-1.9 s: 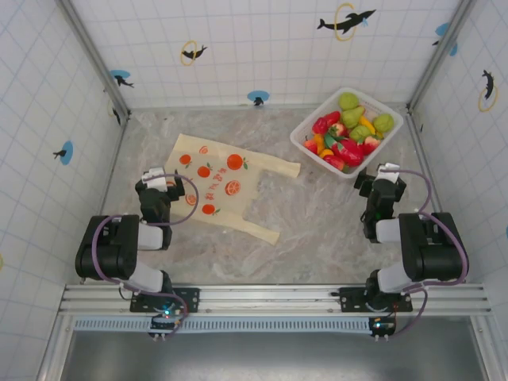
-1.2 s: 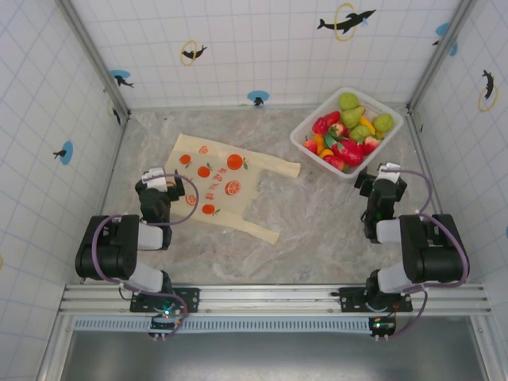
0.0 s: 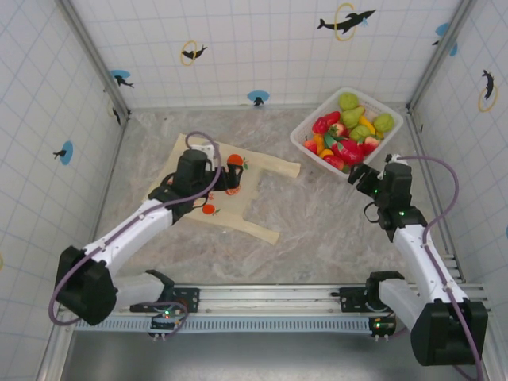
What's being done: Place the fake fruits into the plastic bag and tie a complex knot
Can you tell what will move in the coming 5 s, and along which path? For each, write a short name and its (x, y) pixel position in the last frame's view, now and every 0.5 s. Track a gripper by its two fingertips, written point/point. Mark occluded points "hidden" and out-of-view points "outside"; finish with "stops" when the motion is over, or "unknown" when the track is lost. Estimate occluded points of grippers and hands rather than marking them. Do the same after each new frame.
cream plastic bag with orange print: (217, 183) (217, 183) (217, 183) (221, 182) (225, 182) (232, 181) (244, 180) (251, 179) (247, 176) (244, 175) (238, 174)
robot's left gripper: (216, 171)/(240, 168) (238, 185)/(258, 189) (239, 187)/(256, 192) (241, 187)/(254, 192) (247, 187)/(247, 188) (248, 165)/(248, 165) (247, 162)/(248, 162) (240, 166)/(240, 167) (241, 150)/(242, 150) (239, 144)/(240, 144) (228, 137)/(228, 137)
robot's right gripper: (353, 165)/(377, 178) (355, 165)/(379, 179) (356, 166)/(379, 180) (356, 166)/(379, 180) (349, 168)/(373, 181) (311, 178)/(330, 184) (298, 164)/(319, 169) (310, 133)/(327, 141) (284, 169)/(301, 171) (279, 176)/(295, 185) (280, 193)/(297, 203)

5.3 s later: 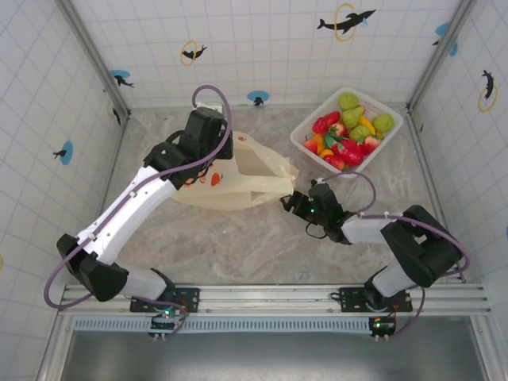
cream plastic bag with orange print: (232, 173) (233, 180) (233, 186) (234, 193) (242, 200) (252, 202) (253, 200) (252, 197) (253, 193) stops
robot's left gripper: (222, 136)/(223, 136) (227, 141)/(228, 141) (231, 149)/(231, 149) (229, 155)/(248, 159) (236, 178)/(261, 185) (254, 186)/(281, 193) (256, 185)/(256, 185) (255, 184)/(255, 184) (249, 176)/(250, 176) (258, 171)/(258, 171) (255, 172)/(255, 173)
robot's right gripper: (282, 197)/(300, 206) (291, 193)/(315, 183) (290, 178)/(303, 166) (288, 162)/(288, 162) (288, 163)/(288, 162) (288, 164)/(288, 164) (302, 158)/(302, 158) (309, 158)/(309, 158) (302, 155)/(319, 148) (304, 165)/(326, 154) (321, 144)/(349, 140)

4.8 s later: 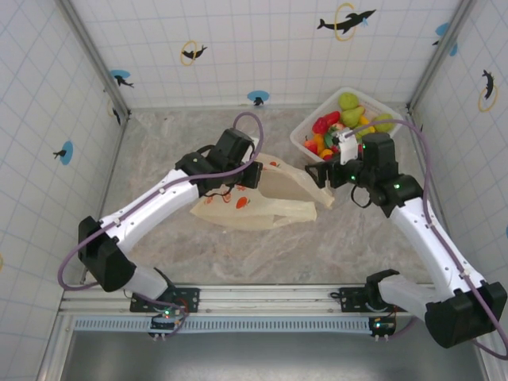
cream plastic bag with orange print: (259, 194) (252, 195) (243, 196) (242, 195) (242, 195) (242, 195) (242, 194) (245, 192) stops
round red fake fruit: (321, 126) (321, 126) (321, 126) (320, 127) (319, 128) (316, 126) (321, 127) (331, 126) (314, 155) (282, 180) (272, 188)
robot's left gripper: (258, 173)/(258, 173) (249, 173)/(249, 173) (239, 173)/(239, 173) (238, 173)/(238, 173) (237, 172)/(237, 172) (237, 172)/(237, 172) (238, 171)/(238, 171) (243, 170)/(243, 170) (246, 170)/(247, 170) (250, 171)/(250, 171) (254, 171)/(254, 171)
robot's right gripper: (306, 168)/(331, 157) (331, 137)/(358, 139) (321, 122)/(341, 125) (310, 119)/(326, 123) (310, 126)/(326, 130) (309, 127)/(321, 130) (312, 127)/(323, 129) (326, 122)/(338, 124) (308, 153)/(320, 150) (267, 188)/(279, 181) (262, 198)/(274, 192)

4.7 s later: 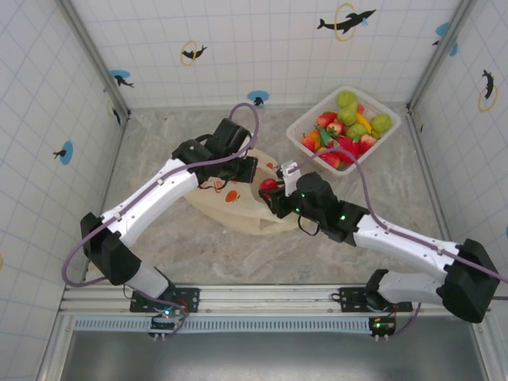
cream plastic bag with orange print: (247, 194) (248, 192) (254, 193) (265, 196) (266, 197) (263, 198) (260, 198) (260, 198) (258, 196) stops
round red fake fruit: (269, 188) (274, 188) (276, 187) (276, 191) hidden hidden (266, 209) hidden hidden hidden hidden
robot's left gripper: (252, 172)/(252, 172) (253, 173)/(253, 173) (261, 173)/(262, 173) (266, 174)/(266, 174) (266, 175)/(267, 175) (262, 175)/(263, 175) (260, 178)/(261, 178) (261, 178)/(261, 178) (260, 175)/(260, 175) (254, 172)/(254, 172) (252, 171)/(252, 171)
robot's right gripper: (261, 192)/(272, 185) (270, 193)/(282, 187) (265, 189)/(276, 182) (271, 191)/(283, 184) (268, 201)/(283, 193) (271, 200)/(288, 191) (269, 195)/(288, 185) (253, 202)/(269, 193) (263, 203)/(282, 194) (311, 149)/(335, 148) (340, 126)/(362, 132)

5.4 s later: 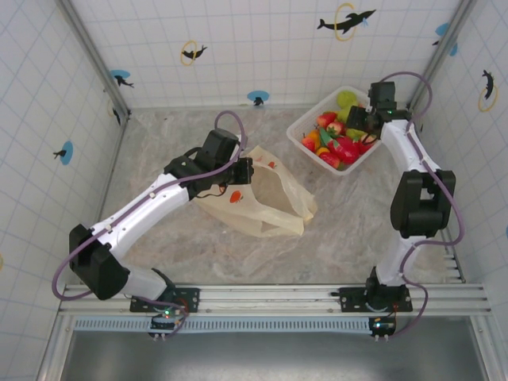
white plastic fruit basket: (344, 130) (342, 130) (341, 130) (335, 131) stops
red and yellow fake strawberry: (367, 144) (363, 145) (359, 146) (350, 146) (348, 147) (348, 147) (349, 148) (350, 146) (351, 134) (338, 128) (287, 170)
robot's right gripper: (351, 119)/(374, 125) (352, 127)/(376, 132) (345, 132)/(367, 137) (332, 131)/(354, 134) (345, 134)/(365, 134) (342, 139)/(356, 138) (348, 138)/(352, 138) (350, 139)/(352, 139) (356, 120)/(358, 120) (353, 116)/(355, 115) (300, 159)/(302, 158)

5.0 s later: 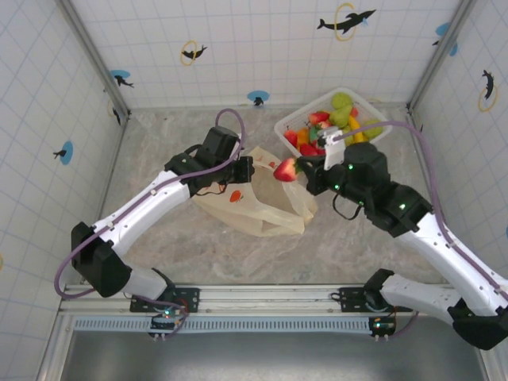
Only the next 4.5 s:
red and yellow fake strawberry: (287, 170) hidden hidden hidden (270, 193) stops
robot's right gripper: (299, 160)/(301, 159) (265, 180)/(266, 180) (261, 188)/(263, 187) (262, 184)/(269, 181) (274, 177)/(283, 173) (323, 138)/(343, 139) (331, 114)/(353, 120) (311, 120)/(334, 114) (315, 130)/(334, 122) (315, 130)/(331, 123)

